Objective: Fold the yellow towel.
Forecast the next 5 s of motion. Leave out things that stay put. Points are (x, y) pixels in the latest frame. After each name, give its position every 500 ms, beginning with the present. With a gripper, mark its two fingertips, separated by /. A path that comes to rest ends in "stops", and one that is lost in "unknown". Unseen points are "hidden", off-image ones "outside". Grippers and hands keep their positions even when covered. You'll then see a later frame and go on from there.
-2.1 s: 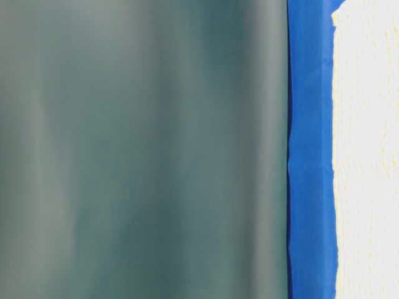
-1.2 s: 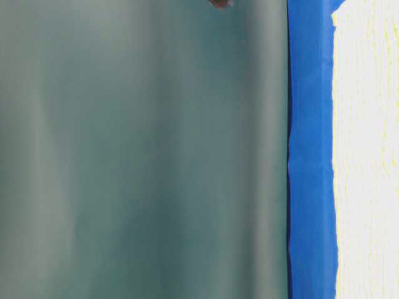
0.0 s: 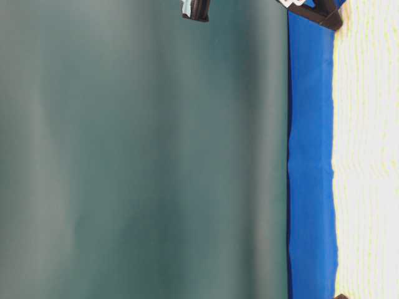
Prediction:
yellow striped towel: (372, 153) (372, 153) (365, 151) (362, 148) (380, 160) (387, 157) (392, 150) (395, 143) stops
right gripper: (337, 30)/(342, 24) (336, 30)/(340, 25) (306, 30)/(310, 25) (317, 16)/(322, 10) outside outside outside outside outside outside outside
left gripper: (342, 294)/(347, 298) (341, 293)/(347, 297) (313, 292)/(319, 297) outside outside outside outside outside outside outside outside

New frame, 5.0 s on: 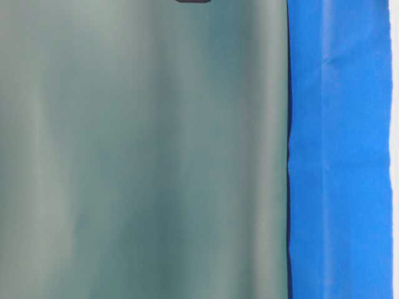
yellow striped towel: (395, 143) (395, 143) (383, 143) (364, 145) (345, 148) (325, 151) (316, 126) (312, 81) (313, 55) (334, 90) (355, 125)
right gripper: outside outside outside outside outside (218, 87)/(222, 82) (221, 85)/(225, 80) (226, 81)/(230, 77) (233, 87)/(237, 83) (249, 124)/(253, 120) (266, 160)/(269, 156)
left gripper: outside outside outside outside outside (282, 188)/(295, 196) (282, 140)/(294, 147) (283, 61)/(294, 66) (295, 11)/(304, 15) (345, 63)/(351, 70) (394, 114)/(398, 124)

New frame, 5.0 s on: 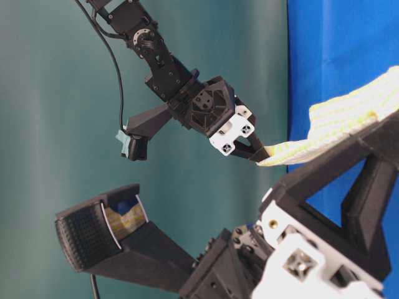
yellow striped towel: (355, 125) (354, 141) (359, 149) (359, 149) (359, 149) (359, 150) (359, 150) (358, 150) (354, 152) (345, 155) (338, 157)
right gripper: (266, 160)/(269, 156) (267, 171)/(272, 165) (227, 148)/(231, 145) (212, 114)/(216, 111) (232, 109)/(236, 105) (253, 106)/(258, 103) (277, 115)/(281, 112) (301, 125)/(305, 121) (308, 131)/(312, 127) (291, 130)/(296, 126) (277, 128)/(281, 124)
left gripper: (394, 113)/(398, 123) (380, 139)/(398, 147) (325, 214)/(349, 228) (271, 235)/(285, 252) (265, 218)/(275, 228) (264, 202)/(271, 207) (282, 196)/(288, 200) (301, 190)/(305, 192) (303, 186)/(308, 189) (284, 185)/(289, 188) (272, 180)/(277, 183)

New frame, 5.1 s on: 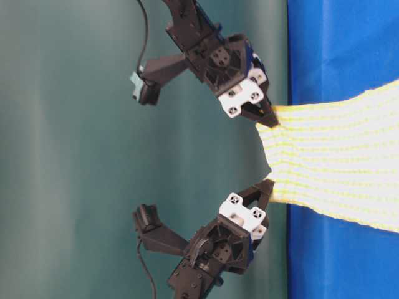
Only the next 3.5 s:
yellow striped towel: (337, 157) (340, 154) (358, 150) (366, 150) (374, 151) (376, 152) (377, 156) (377, 156)
right gripper: (274, 127)/(278, 123) (283, 117)/(289, 112) (323, 107)/(330, 99) (348, 107)/(357, 98) (373, 107)/(384, 97) (368, 107)/(380, 95) (285, 93)/(297, 82) (158, 17)/(168, 12)
left gripper: (269, 179)/(274, 183) (288, 183)/(294, 187) (343, 196)/(349, 202) (366, 205)/(372, 212) (390, 215)/(393, 222) (363, 217)/(381, 216) (266, 229)/(282, 242) (152, 296)/(157, 298)

